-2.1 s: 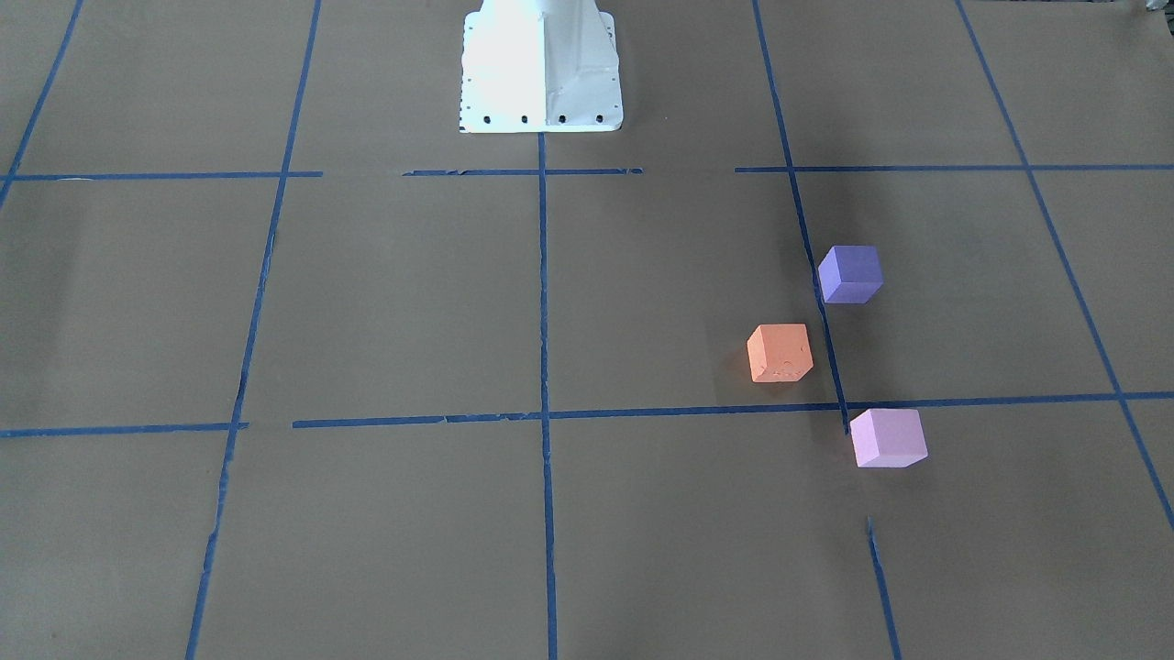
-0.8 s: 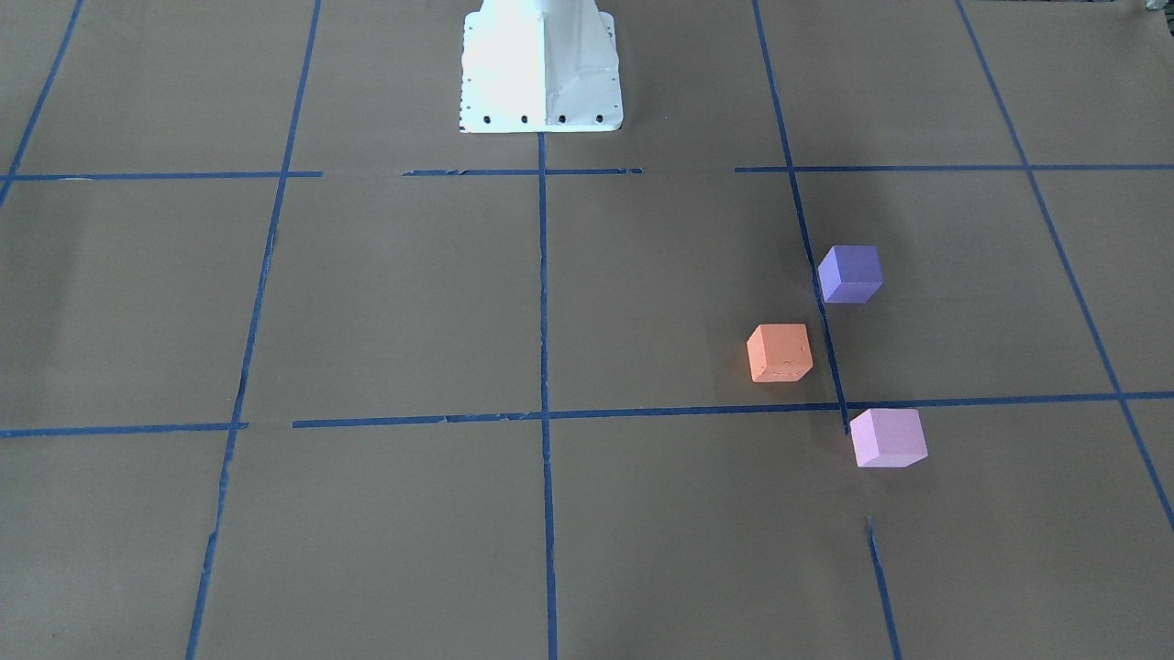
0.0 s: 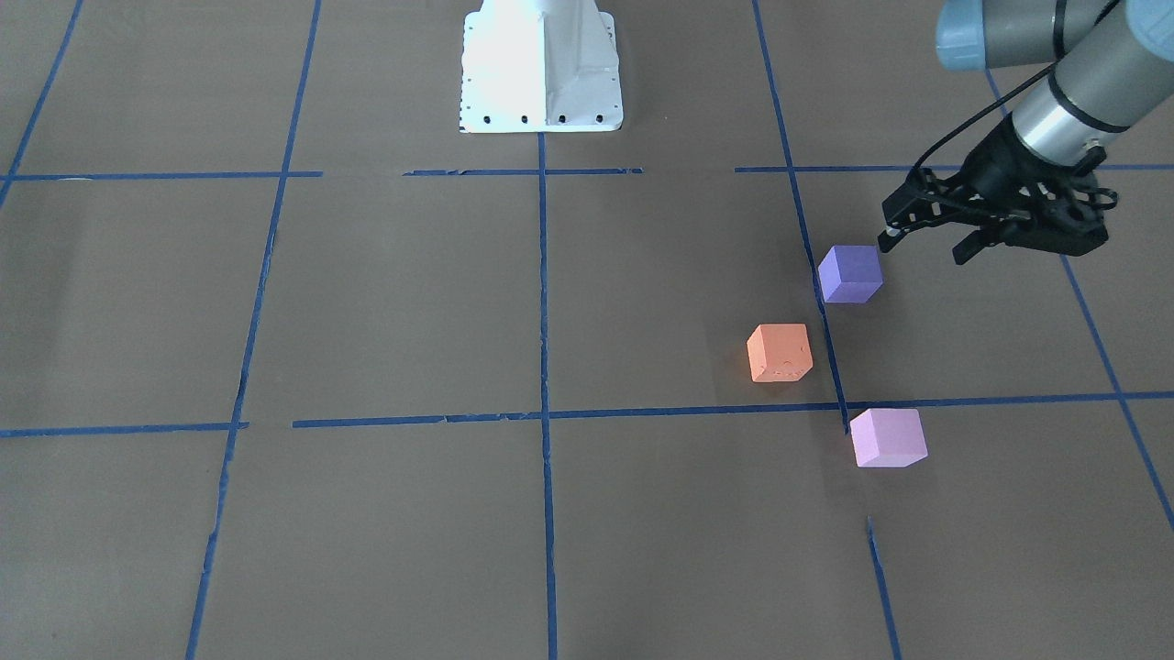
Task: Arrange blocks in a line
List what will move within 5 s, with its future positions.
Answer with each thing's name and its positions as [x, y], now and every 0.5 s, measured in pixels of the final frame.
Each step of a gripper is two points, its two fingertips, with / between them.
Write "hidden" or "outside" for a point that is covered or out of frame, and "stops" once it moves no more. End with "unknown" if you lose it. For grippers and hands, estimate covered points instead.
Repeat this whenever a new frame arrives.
orange block: [780, 352] [780, 352] [780, 352] [780, 352] [780, 352] [780, 352] [780, 352] [780, 352] [783, 355] [792, 360] [826, 345]
robot's left gripper: [952, 260]/[883, 248] [869, 303]/[804, 290] [815, 317]/[754, 308] [805, 322]/[745, 315] [804, 334]/[743, 327] [806, 343]/[745, 335] [807, 354]/[746, 348] [808, 359]/[749, 354] [796, 362]/[756, 358] [809, 368]/[771, 365] [833, 344]/[792, 342]

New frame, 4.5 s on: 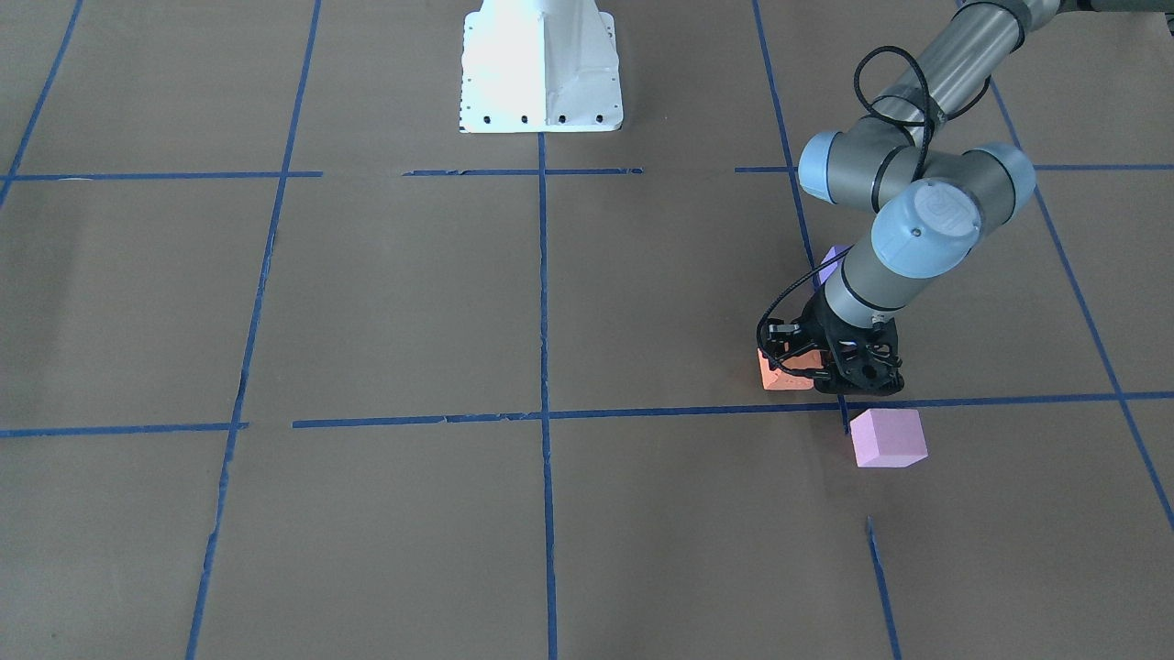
orange block: [789, 361] [824, 346] [858, 333] [896, 349] [934, 366] [937, 368] [922, 366] [898, 358] [877, 348] [869, 345] [868, 345]
robot's left gripper: [807, 367]/[769, 364] [830, 346]/[790, 345] [884, 337]/[840, 334] [955, 350]/[909, 345] [964, 370]/[920, 366] [961, 379]/[919, 377] [949, 371]/[910, 372] [913, 360]/[876, 361] [891, 352]/[855, 352] [886, 349]/[851, 347] [885, 348]/[847, 346]

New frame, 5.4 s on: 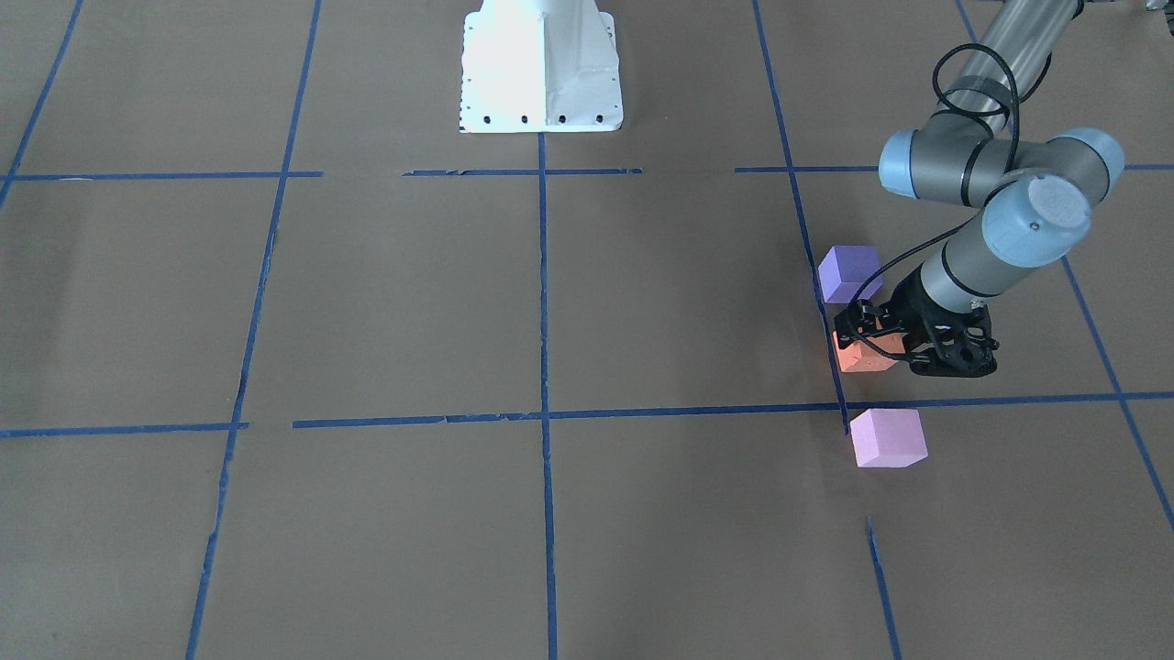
robot's left gripper: [898, 347]/[838, 344] [894, 339]/[834, 334] [977, 330]/[905, 320] outside/[1121, 317] outside outside outside outside outside stops

